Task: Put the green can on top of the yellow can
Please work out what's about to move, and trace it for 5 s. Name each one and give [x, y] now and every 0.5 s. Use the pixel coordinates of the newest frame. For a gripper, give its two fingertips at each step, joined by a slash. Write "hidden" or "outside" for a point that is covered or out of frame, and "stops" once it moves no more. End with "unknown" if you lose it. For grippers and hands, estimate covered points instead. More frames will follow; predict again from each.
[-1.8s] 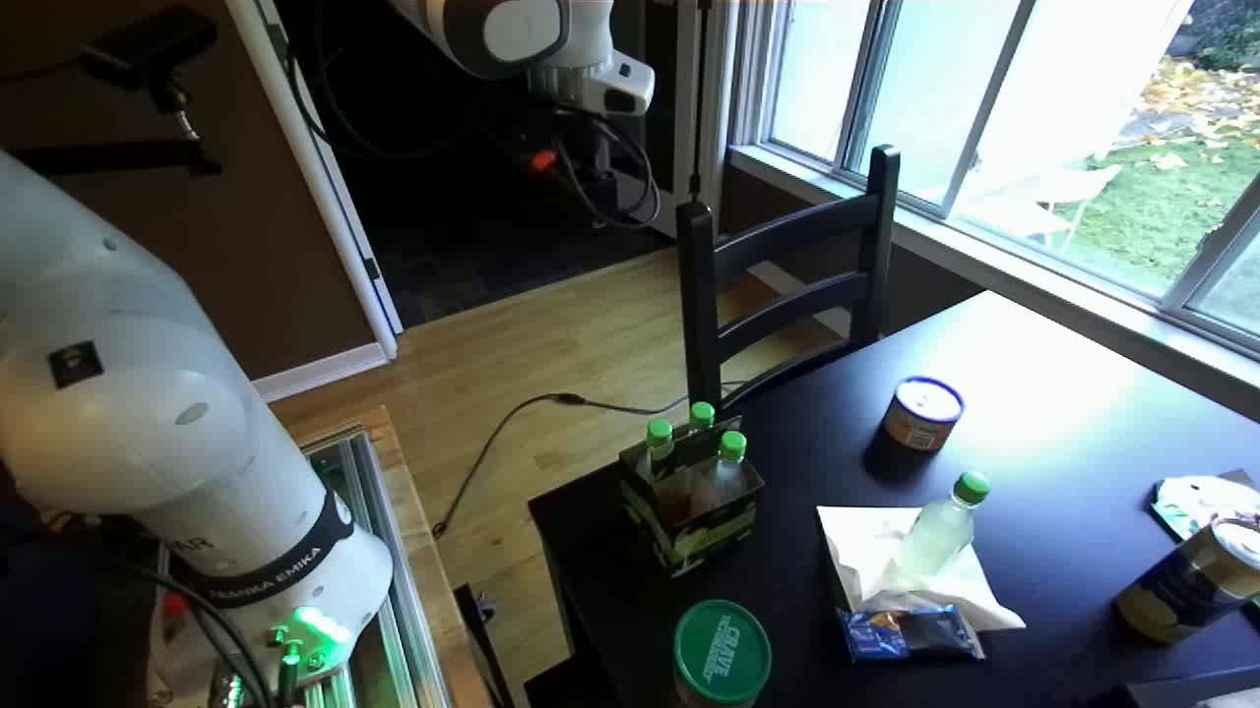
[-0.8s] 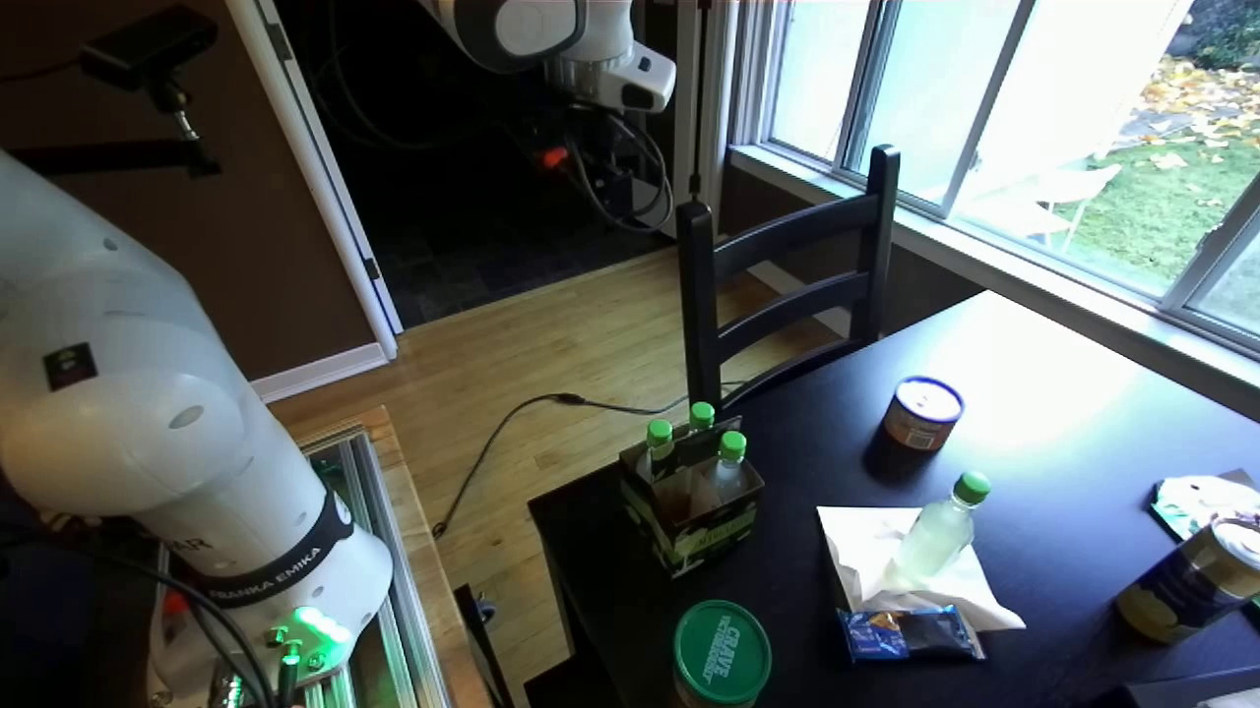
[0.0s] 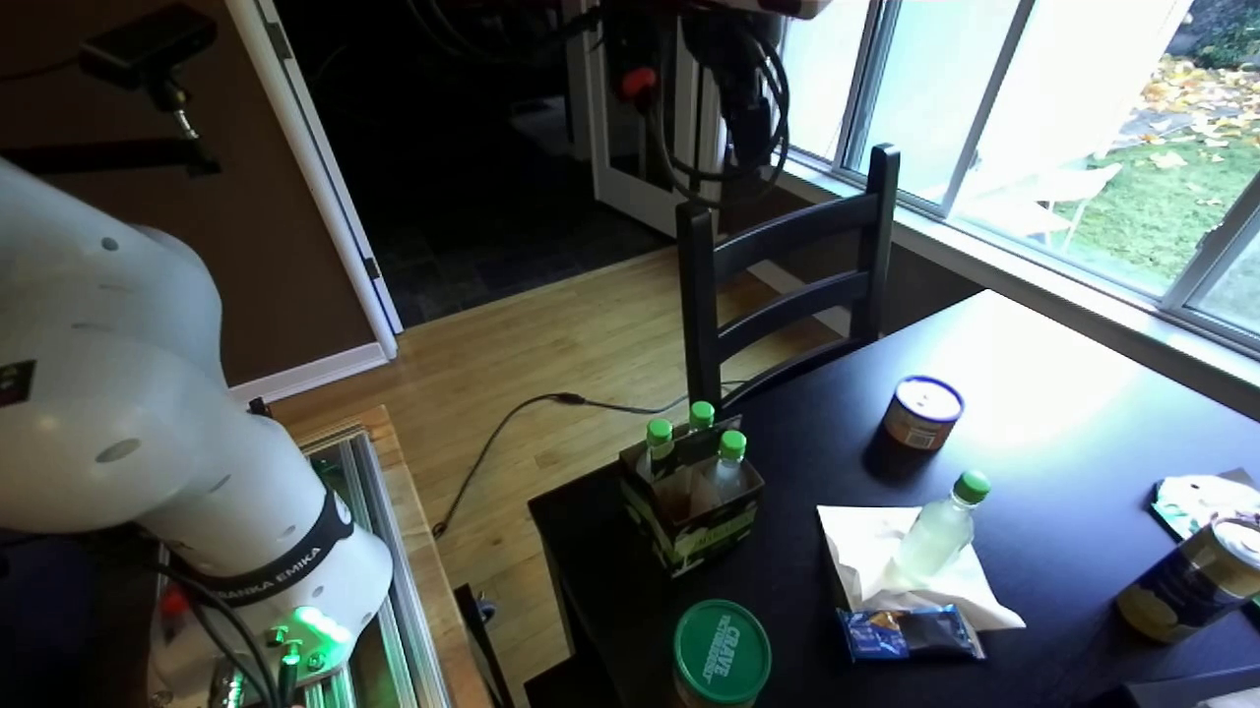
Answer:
gripper: [751, 180]/[734, 119] [840, 208]/[822, 152] [835, 298]/[823, 250] [847, 411]/[832, 353] [832, 516]/[809, 445] [819, 573]/[801, 497] [814, 601]/[792, 523] [797, 672]/[767, 585] [787, 693]/[750, 605] [767, 700]/[727, 610] [745, 706]/[706, 615]

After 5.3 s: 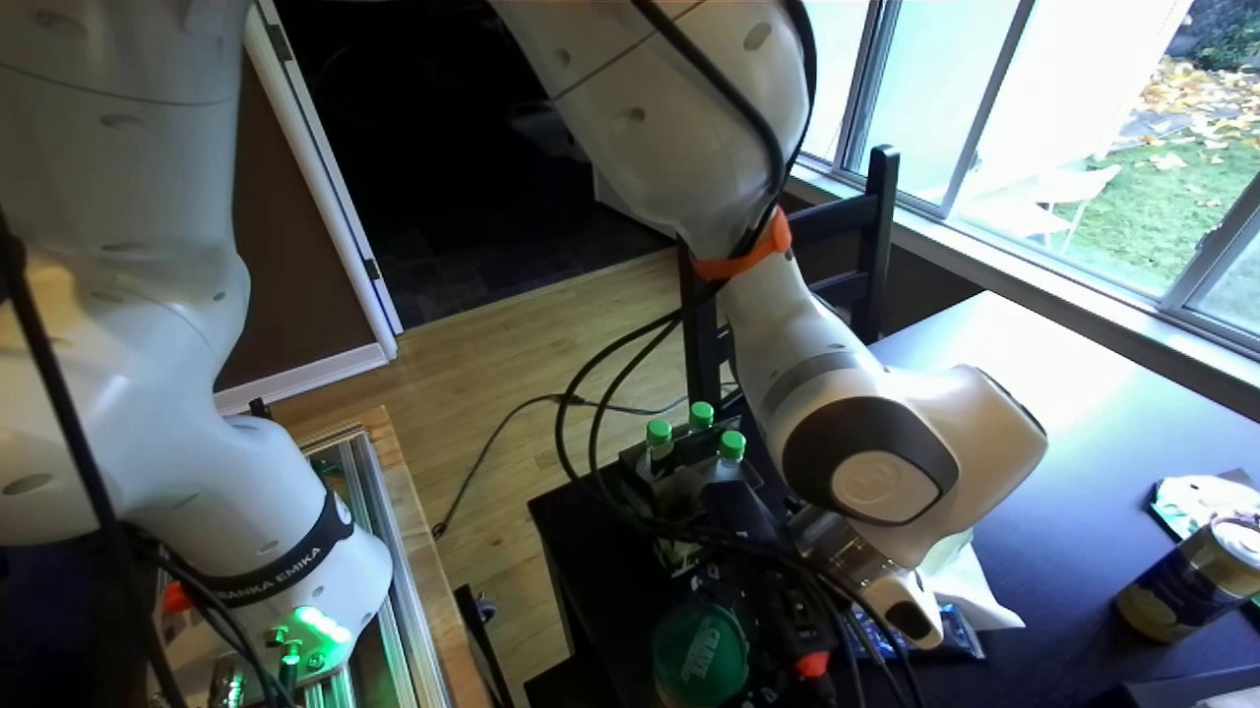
green can: [701, 661] [681, 655] [701, 629] [737, 560] [784, 439] [821, 344] [831, 324] [856, 306] [891, 312] [923, 325] [936, 334]
gripper: outside/[689, 617] [700, 703]/[667, 614] [712, 679]/[693, 586] [743, 617]/[734, 524] [789, 486]/[787, 406] [833, 373]/[829, 304] [833, 373]/[829, 304] [862, 327]/[858, 271] [914, 346]/[906, 297] [963, 361]/[946, 313] [953, 358]/[935, 310]

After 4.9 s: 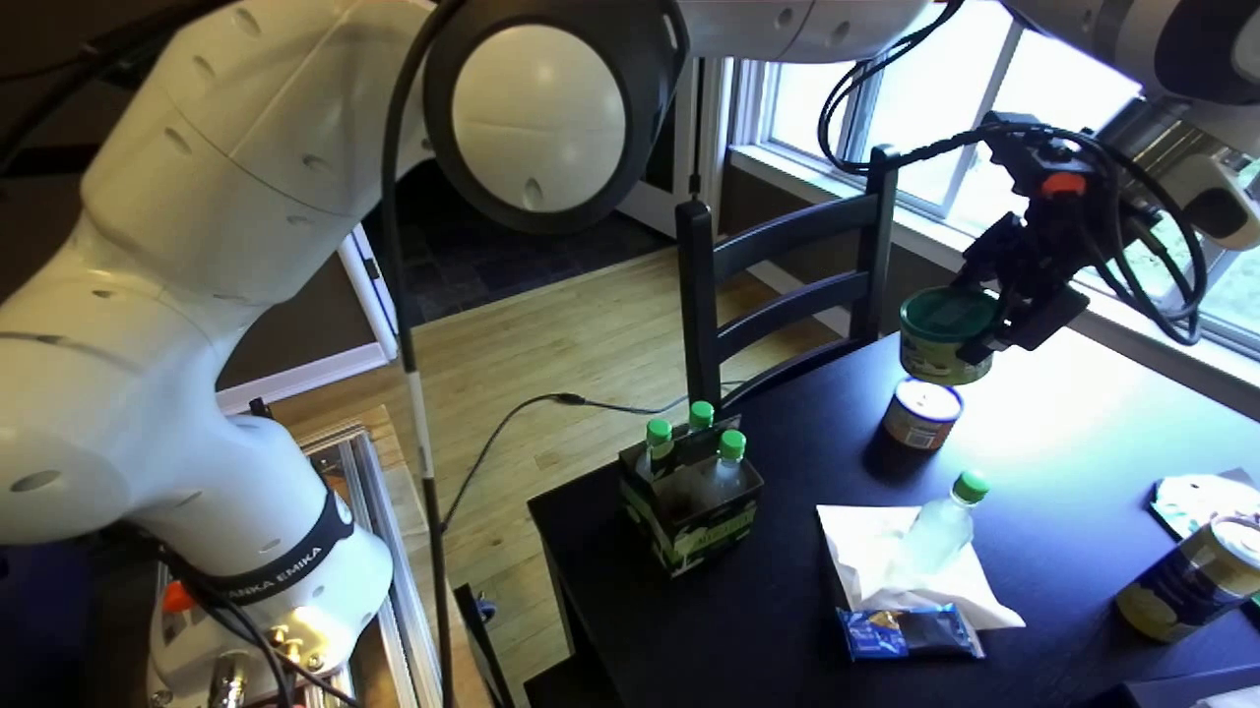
green can: [947, 334] [909, 333] [894, 346] [897, 338] [949, 340] [950, 346] [937, 362] [935, 372] [935, 377] [930, 378] [925, 377]
gripper: [964, 362]/[946, 313] [921, 359]/[902, 312] [906, 373]/[892, 326] [897, 364]/[905, 321] [939, 362]/[969, 326] [943, 361]/[976, 328] [921, 377]/[956, 348] [920, 391]/[958, 364] [921, 392]/[963, 366] [918, 392]/[960, 367] [905, 392]/[946, 367]

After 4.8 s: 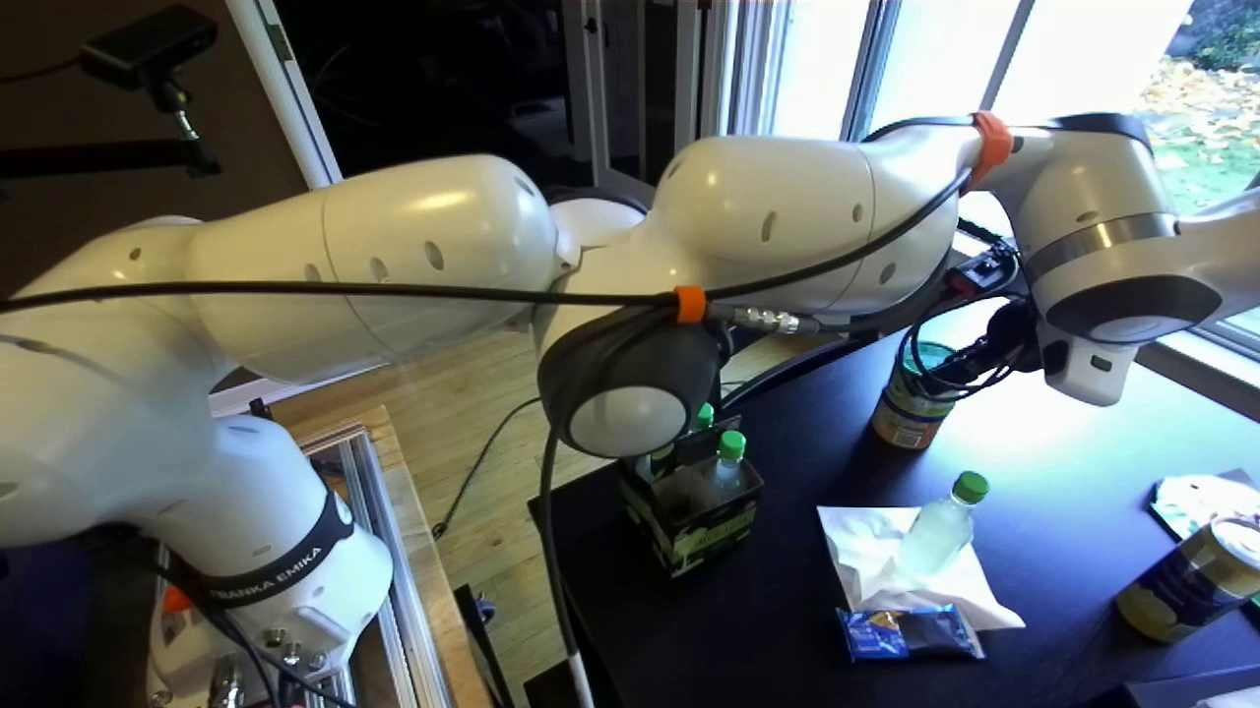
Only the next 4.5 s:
gripper: [909, 392]/[951, 367] [904, 391]/[945, 367] [904, 391]/[945, 367] [902, 388]/[943, 364] [901, 391]/[941, 366] [910, 394]/[952, 369] [924, 400]/[970, 375] [957, 424]/[1004, 398] [1021, 409]/[1051, 371] [1023, 401]/[1019, 357]

